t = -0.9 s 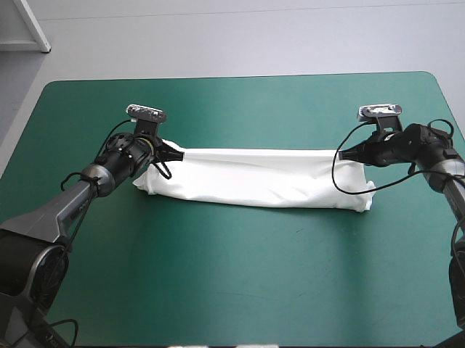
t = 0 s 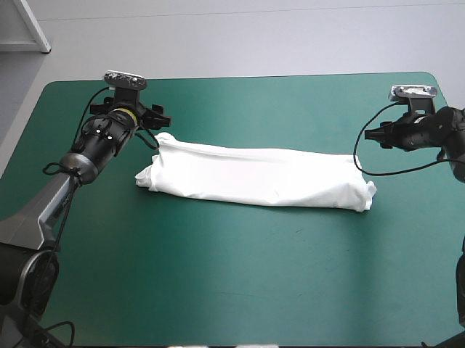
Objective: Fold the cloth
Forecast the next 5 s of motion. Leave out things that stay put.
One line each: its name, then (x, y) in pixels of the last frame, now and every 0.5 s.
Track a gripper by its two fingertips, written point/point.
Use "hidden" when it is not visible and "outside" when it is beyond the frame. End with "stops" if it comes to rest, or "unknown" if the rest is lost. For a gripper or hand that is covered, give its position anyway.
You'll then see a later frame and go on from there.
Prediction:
white cloth: (256, 176) (256, 176) (256, 176) (255, 176) (250, 177) (245, 173) (224, 166) (205, 168) (201, 171) stops
left gripper: (118, 111)/(158, 112) (198, 139)/(221, 147) (236, 184)/(241, 187) (239, 186)/(243, 189) (236, 181)/(241, 184) (224, 160)/(228, 162) (139, 106)/(142, 111) (112, 102)/(116, 106) (110, 114)/(114, 118) stops
right gripper: (381, 144)/(389, 128) (393, 156)/(398, 134) (381, 182)/(384, 161) (354, 186)/(358, 172) (337, 182)/(339, 177) (324, 156)/(326, 152) (261, 134)/(263, 130) (194, 151)/(198, 147) (164, 164)/(167, 159) (207, 136)/(212, 129) (243, 146)/(246, 136)

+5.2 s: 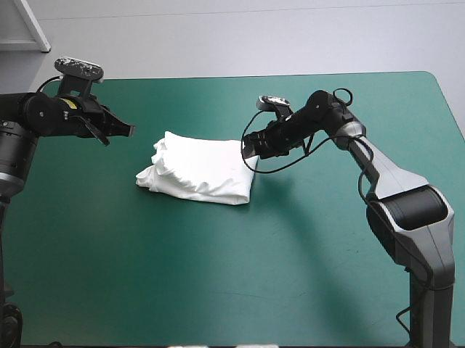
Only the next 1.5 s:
white cloth: (201, 171) (201, 171) (290, 163) (347, 157)
right gripper: (245, 157)/(248, 145) (242, 167)/(245, 161) (331, 153)/(334, 149) (387, 144)/(390, 141)

